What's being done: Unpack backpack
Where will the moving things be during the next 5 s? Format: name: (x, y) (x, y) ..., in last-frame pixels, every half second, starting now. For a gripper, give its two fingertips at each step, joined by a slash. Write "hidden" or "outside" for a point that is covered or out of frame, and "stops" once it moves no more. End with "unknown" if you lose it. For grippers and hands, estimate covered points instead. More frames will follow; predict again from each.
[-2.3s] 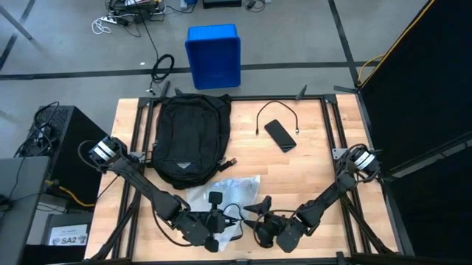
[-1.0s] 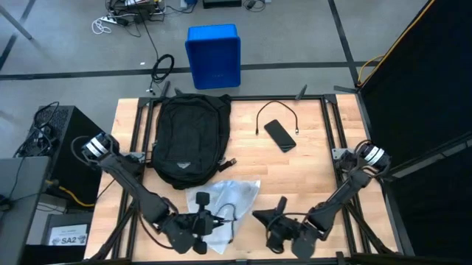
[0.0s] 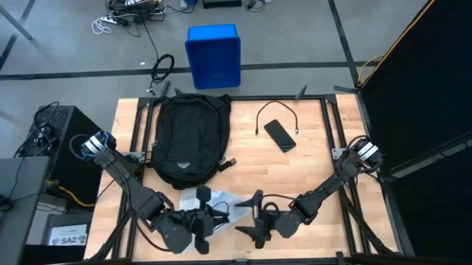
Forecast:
translucent mesh zipper pouch: (212, 211) (209, 210) (209, 209) (212, 208) (215, 207) (220, 205) (211, 206) (202, 207) (201, 210) (205, 211) (209, 208)
robot's left gripper: (230, 214)/(230, 214) (235, 203)/(235, 203) (233, 205)/(233, 205) (229, 204)/(229, 204) (218, 201)/(218, 201) (193, 199)/(193, 199) (186, 193)/(186, 193) (182, 196)/(182, 196) (182, 197)/(182, 197) (188, 194)/(188, 194) (198, 190)/(198, 190)
robot's right gripper: (236, 228)/(235, 208) (230, 221)/(231, 201) (226, 211)/(226, 201) (231, 203)/(231, 203) (235, 203)/(235, 203) (252, 196)/(252, 196) (246, 193)/(246, 193) (255, 193)/(255, 193) (249, 207)/(249, 207) (222, 208)/(222, 206) (213, 207)/(212, 191)

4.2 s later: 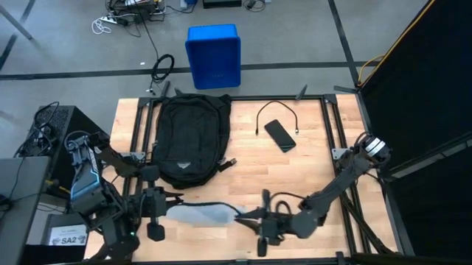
translucent mesh zipper pouch: (203, 213) (207, 210) (210, 207) (210, 203) (212, 204) (212, 208) (211, 207) (209, 208) (209, 210) (211, 215) (215, 219)
robot's left gripper: (184, 194)/(184, 194) (191, 194)/(191, 194) (205, 195)/(205, 195) (206, 199)/(206, 199) (206, 201)/(206, 201) (208, 207)/(208, 207) (198, 209)/(198, 209) (171, 229)/(171, 229) (149, 247)/(149, 247) (158, 258)/(158, 258) outside
robot's right gripper: (235, 219)/(235, 218) (219, 209)/(218, 200) (210, 208)/(208, 194) (209, 206)/(207, 196) (211, 213)/(207, 199) (213, 208)/(210, 198) (220, 195)/(220, 195) (234, 191)/(234, 191) (239, 190)/(239, 190) (249, 193)/(249, 193) (256, 197)/(256, 197)

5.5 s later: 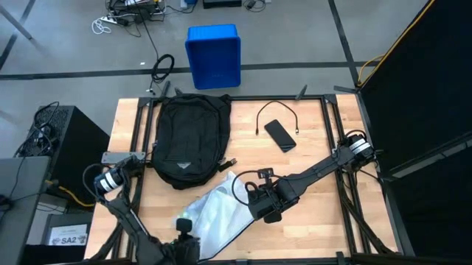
translucent mesh zipper pouch: (220, 216) (220, 214) (220, 211) (230, 205) (263, 198) (271, 197) stops
robot's left gripper: (199, 239)/(199, 239) (206, 231)/(206, 231) (210, 232)/(210, 236) (212, 225)/(211, 234) (210, 206)/(211, 215) (205, 186)/(206, 190) (189, 170)/(190, 174) (181, 168)/(182, 175) (182, 166)/(183, 178) (183, 162)/(185, 174) (187, 156)/(188, 162)
robot's right gripper: (261, 194)/(261, 194) (257, 199)/(257, 199) (225, 199)/(225, 196) (226, 189)/(227, 186) (271, 186)/(271, 186) (255, 175)/(255, 175) (241, 176)/(241, 176) (239, 170)/(239, 169) (235, 169)/(235, 169) (243, 166)/(243, 166) (243, 165)/(243, 165)

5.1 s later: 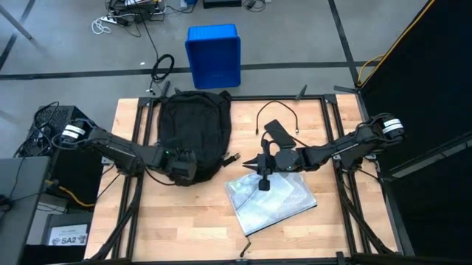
translucent mesh zipper pouch: (271, 197) (271, 197) (271, 197) (271, 197) (271, 197) (271, 197) (271, 197) (271, 197) (271, 196) (266, 189) (258, 175)
black backpack: (194, 137) (206, 143) (214, 146) (214, 146) (210, 143) (207, 143) (204, 146) (204, 146) (204, 146) (207, 144) (214, 141)
robot's left gripper: (188, 157)/(189, 160) (207, 143)/(207, 143) (211, 136)/(211, 136) (218, 139)/(218, 139) (208, 128)/(208, 128) (201, 125)/(201, 125) (200, 127)/(200, 127) (201, 129)/(201, 129) (201, 130)/(201, 130) (201, 132)/(201, 132) (213, 136)/(213, 136)
robot's right gripper: (243, 165)/(243, 165) (242, 163)/(242, 163) (240, 163)/(241, 160) (235, 163)/(235, 162) (242, 159)/(242, 158) (244, 157)/(245, 156) (253, 176)/(253, 167) (270, 186)/(271, 168) (270, 183)/(270, 175) (266, 188)/(265, 179) (247, 183)/(246, 174)

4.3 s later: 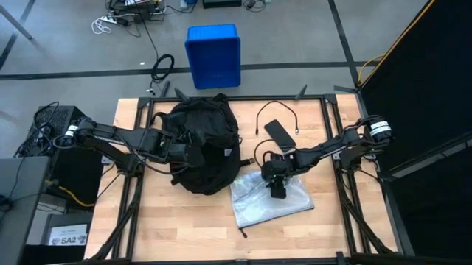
translucent mesh zipper pouch: (269, 194) (262, 180) (254, 166) (245, 154) (236, 150) (235, 161) (233, 170) (227, 164) (219, 154) (213, 150) (210, 150)
black backpack: (204, 145) (211, 142) (218, 139) (222, 136) (222, 135) (223, 145) (222, 152) (223, 153) (223, 151) (213, 149) (210, 147)
robot's left gripper: (201, 131)/(201, 131) (205, 135)/(205, 135) (223, 133)/(223, 133) (242, 157)/(242, 157) (243, 156)/(243, 156) (241, 154)/(241, 154) (235, 153)/(235, 153) (237, 156)/(237, 156) (233, 153)/(233, 153) (222, 150)/(222, 150) (222, 146)/(222, 146)
robot's right gripper: (268, 185)/(268, 177) (256, 190)/(255, 180) (251, 163)/(253, 156) (247, 133)/(251, 129) (245, 126)/(249, 123) (241, 141)/(246, 130) (257, 179)/(253, 169) (246, 171)/(246, 171) (243, 145)/(243, 145) (264, 131)/(266, 128) (274, 122)/(280, 116)

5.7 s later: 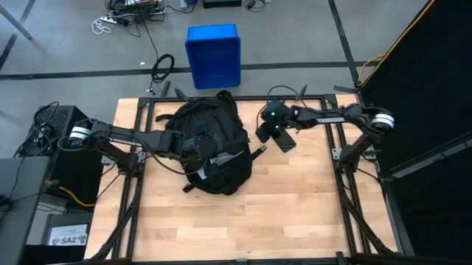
translucent mesh zipper pouch: (209, 149) (209, 149) (209, 149) (210, 149) (211, 149) (220, 153) (223, 158) (221, 159) (218, 158) (218, 162) (219, 163)
black backpack: (209, 146) (209, 146) (209, 146) (210, 146) (211, 146) (221, 149) (225, 154) (225, 155) (224, 152) (222, 157) (222, 158)
short black USB cable: (277, 114) (277, 114) (266, 114) (258, 129) (252, 148) (247, 163) (242, 171) (238, 167) (235, 154) (231, 158) (228, 165)
robot's left gripper: (223, 146)/(223, 146) (224, 146)/(224, 146) (223, 146)/(223, 146) (221, 145)/(221, 145) (221, 142)/(221, 142) (228, 137)/(228, 137) (229, 135)/(229, 135) (231, 136)/(231, 136) (233, 140)/(233, 140) (231, 141)/(231, 141) (222, 153)/(222, 153)
robot's right gripper: (259, 128)/(262, 124) (253, 134)/(257, 131) (255, 130)/(255, 129) (258, 122)/(258, 121) (265, 155)/(265, 155) (261, 184)/(261, 184) (266, 198)/(266, 198) (255, 182)/(255, 182) (236, 157)/(236, 156) (238, 175)/(237, 167) (259, 161)/(261, 155)

